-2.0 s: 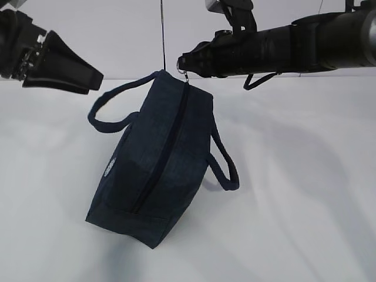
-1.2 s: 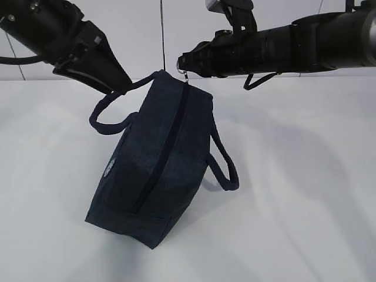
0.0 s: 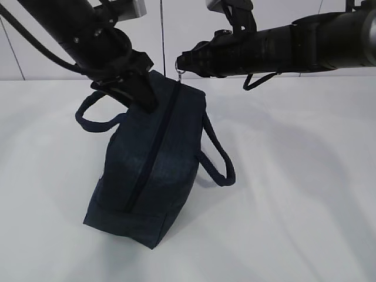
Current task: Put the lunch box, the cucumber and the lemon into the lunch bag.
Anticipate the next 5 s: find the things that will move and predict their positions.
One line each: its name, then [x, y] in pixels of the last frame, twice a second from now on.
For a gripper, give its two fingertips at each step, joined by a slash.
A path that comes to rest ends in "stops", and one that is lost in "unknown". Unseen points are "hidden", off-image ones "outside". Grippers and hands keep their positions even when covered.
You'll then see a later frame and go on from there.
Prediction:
dark blue lunch bag: [150, 160] [142, 160] [135, 151] [128, 140] [122, 128] [117, 122] [115, 122] [124, 132] [130, 140] [138, 140] [174, 127]
robot's left gripper: [144, 108]/[157, 110] [139, 117]/[139, 117] [137, 107]/[137, 107] [128, 89]/[128, 89] [126, 76]/[126, 76] [130, 66]/[130, 66] [127, 58]/[127, 58] [130, 73]/[130, 73] [135, 88]/[135, 88] [135, 88]/[135, 88] [165, 75]/[165, 75]
robot's right gripper: [181, 64]/[181, 64] [181, 64]/[181, 64] [181, 64]/[181, 64] [183, 64]/[183, 64] [183, 62]/[183, 62] [193, 62]/[193, 62] [188, 71]/[188, 71] [189, 72]/[189, 72] [189, 72]/[189, 72] [186, 65]/[198, 67] [232, 2]/[246, 7]

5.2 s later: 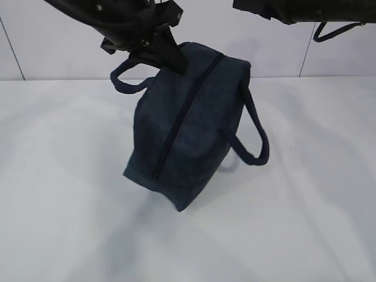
dark blue lunch bag: [188, 122] [192, 116] [176, 120] [171, 121] [176, 120] stops
robot's left gripper: [189, 69]/[189, 69] [194, 69]/[194, 69] [162, 79]/[175, 72] [118, 58]/[137, 51] outside outside stops
robot's right gripper: [235, 2]/[249, 6] [233, 5]/[247, 8] [233, 5]/[247, 9] [233, 2]/[246, 8] outside outside stops

